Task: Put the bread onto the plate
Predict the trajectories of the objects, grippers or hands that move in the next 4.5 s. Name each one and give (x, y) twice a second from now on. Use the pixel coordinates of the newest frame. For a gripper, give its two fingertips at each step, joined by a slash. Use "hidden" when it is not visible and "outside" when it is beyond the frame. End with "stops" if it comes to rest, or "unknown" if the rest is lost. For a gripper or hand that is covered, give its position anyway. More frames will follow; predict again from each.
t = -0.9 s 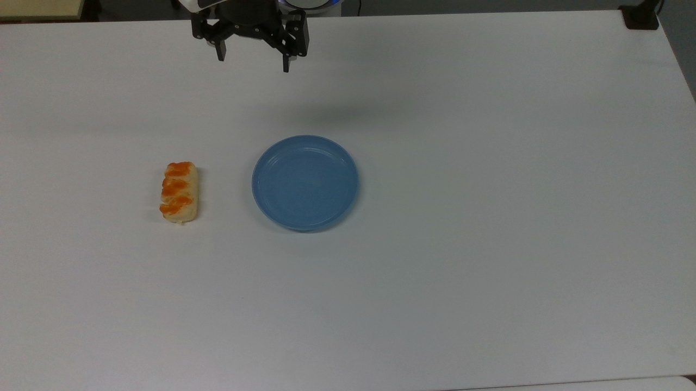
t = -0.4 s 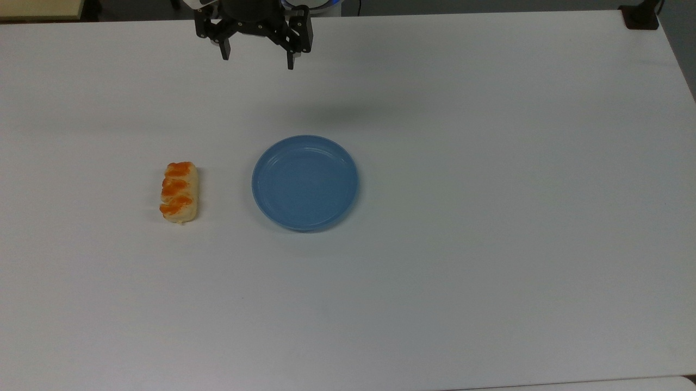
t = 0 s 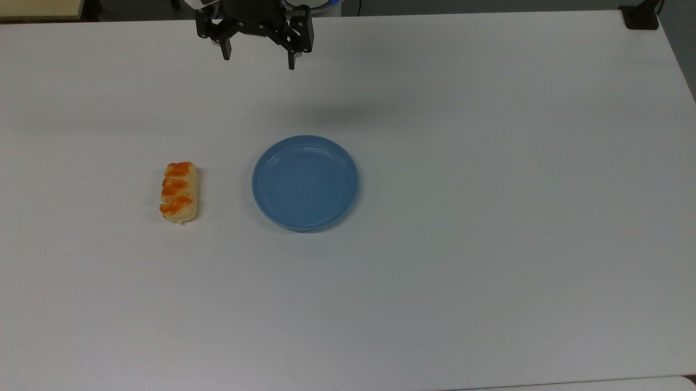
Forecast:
golden bread loaf: (179, 192) (179, 192) (179, 192) (179, 192) (178, 195) (189, 195) (286, 180) (314, 180) (307, 185) (313, 190)
gripper: (230, 55)/(289, 63) (187, 69)/(245, 78) (127, 133)/(179, 145) (147, 183)/(192, 193) (168, 193)/(187, 197) (179, 196)/(179, 196) (270, 177)/(270, 177) (312, 177)/(312, 177) (289, 179)/(302, 179) (280, 168)/(329, 174)

